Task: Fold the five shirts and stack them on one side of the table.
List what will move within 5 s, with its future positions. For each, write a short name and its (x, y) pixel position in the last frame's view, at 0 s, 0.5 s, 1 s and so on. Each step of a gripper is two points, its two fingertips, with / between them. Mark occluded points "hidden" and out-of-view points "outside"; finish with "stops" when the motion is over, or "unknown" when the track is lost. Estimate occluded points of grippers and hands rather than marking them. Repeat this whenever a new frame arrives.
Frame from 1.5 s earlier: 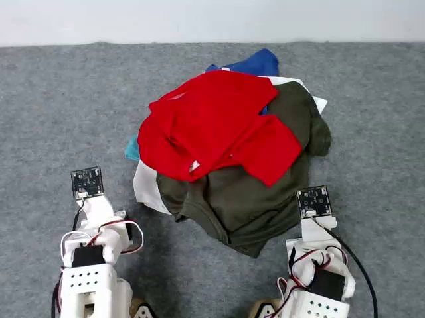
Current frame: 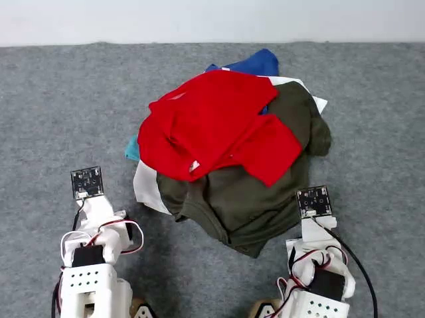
red shirt: (216, 126) (216, 126) (216, 126) (216, 126) (216, 126) (216, 126) (215, 125) (215, 122) (224, 107) (143, 54) (21, 81)
olive green shirt: (246, 174) (246, 174) (246, 174) (246, 174) (246, 174) (246, 174) (246, 173) (246, 170) (244, 154) (153, 107) (41, 136)
left gripper: (100, 213)/(105, 213) (99, 207)/(105, 207) (99, 200)/(104, 201) (129, 181)/(138, 186) (179, 153)/(195, 167) (204, 146)/(225, 168) (210, 145)/(228, 163) (214, 142)/(222, 149) (205, 103)/(210, 106) (88, 56)/(94, 57) (0, 109)/(0, 106)

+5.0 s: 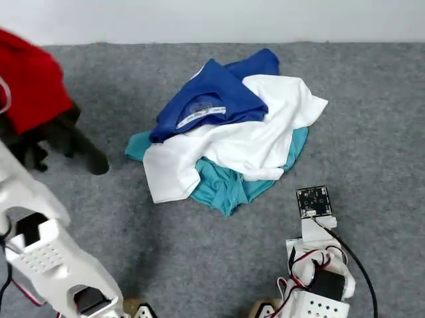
red shirt: (21, 81) (24, 105) (27, 128) (28, 133) stops
olive green shirt: (41, 136) (38, 157) (35, 178) (35, 182) stops
white shirt: (234, 135) (234, 135) (234, 135) (234, 135) (234, 135) (234, 135) (235, 131) (211, 108) (90, 101) (33, 142) (37, 146)
royal blue shirt: (218, 96) (218, 96) (218, 96) (218, 96) (218, 96) (218, 96) (219, 93) (214, 87) (209, 92) stops
left gripper: (0, 109)/(0, 106) (0, 140)/(0, 130) (0, 171)/(0, 154) (57, 163)/(63, 156) (129, 145)/(142, 153) (189, 133)/(205, 151) (190, 119)/(195, 123) (148, 71)/(153, 74) (20, 76)/(25, 75) (0, 129)/(0, 125) outside

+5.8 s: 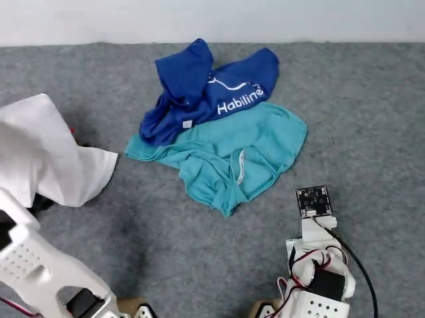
white shirt: (43, 152) (43, 152) (46, 155) (48, 158) (50, 161) (51, 163) (52, 165) stops
royal blue shirt: (208, 93) (208, 93) (208, 93) (200, 94) (163, 94) (126, 95) (89, 103) (52, 118) (37, 125) (37, 129) (37, 131)
left gripper: outside outside outside (110, 95)/(141, 105) (87, 82)/(107, 88) (64, 69)/(74, 70) outside outside outside (23, 151)/(44, 150) (62, 149)/(79, 149)

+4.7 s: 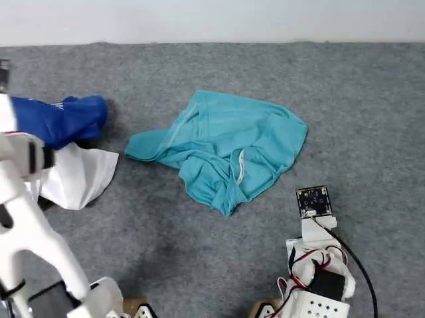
left gripper: (23, 151)/(44, 150) (88, 148)/(103, 149) (115, 148)/(127, 151) (110, 148)/(122, 150) (75, 150)/(88, 150) (68, 151)/(80, 150) (61, 154)/(74, 153) (64, 157)/(77, 156) stops
right gripper: (307, 233)/(312, 233) (307, 233)/(312, 233) (307, 233)/(312, 233) (303, 233)/(308, 231) (298, 225)/(303, 222) (263, 197)/(270, 189) (236, 178)/(250, 164) (229, 184)/(241, 167) (224, 196)/(232, 185) (232, 180)/(236, 176) (294, 147)/(298, 143)

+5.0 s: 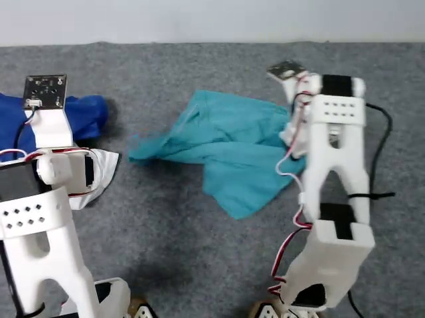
turquoise shirt: (231, 147) (251, 154) (253, 154) (253, 154) (253, 154) (253, 155) (251, 156) (250, 156) (251, 158) stops
left gripper: (66, 158)/(78, 158) (90, 156)/(102, 158) (90, 156)/(102, 158) (68, 157)/(80, 158) (59, 159)/(71, 159) (58, 159)/(70, 159) (62, 159)/(74, 160) (85, 163)/(97, 166) (125, 177)/(138, 184) (166, 191)/(178, 202) (180, 194)/(194, 207)
right gripper: (294, 147)/(298, 143) (326, 154)/(331, 150) (325, 154)/(336, 143) (285, 204)/(299, 187) (262, 217)/(277, 200) (260, 221)/(272, 208) (269, 212)/(273, 207) (295, 207)/(299, 203) (310, 210)/(315, 206) (325, 213)/(330, 209) (328, 214)/(333, 210)

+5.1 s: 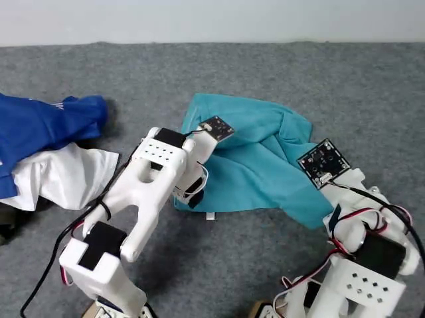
turquoise shirt: (252, 161) (252, 161) (252, 158) (252, 140) (246, 144) (256, 116) (250, 133) (250, 129) (242, 179) (256, 184) (250, 151)
left gripper: (181, 194)/(195, 207) (184, 201)/(195, 215) (186, 183)/(191, 186) (157, 118)/(161, 121) (126, 92)/(132, 95) (104, 56)/(111, 64) (89, 50)/(98, 62) (85, 48)/(94, 62) (58, 103)/(68, 118) (133, 109)/(139, 115) (143, 75)/(149, 79)
right gripper: (328, 214)/(333, 210) (328, 214)/(333, 210) (328, 214)/(333, 210) (343, 192)/(349, 189) (374, 131)/(381, 129) (424, 60)/(424, 56) (424, 61)/(424, 57) (424, 64)/(424, 60) (424, 133)/(424, 127) (375, 94)/(382, 91) (348, 59)/(355, 56)

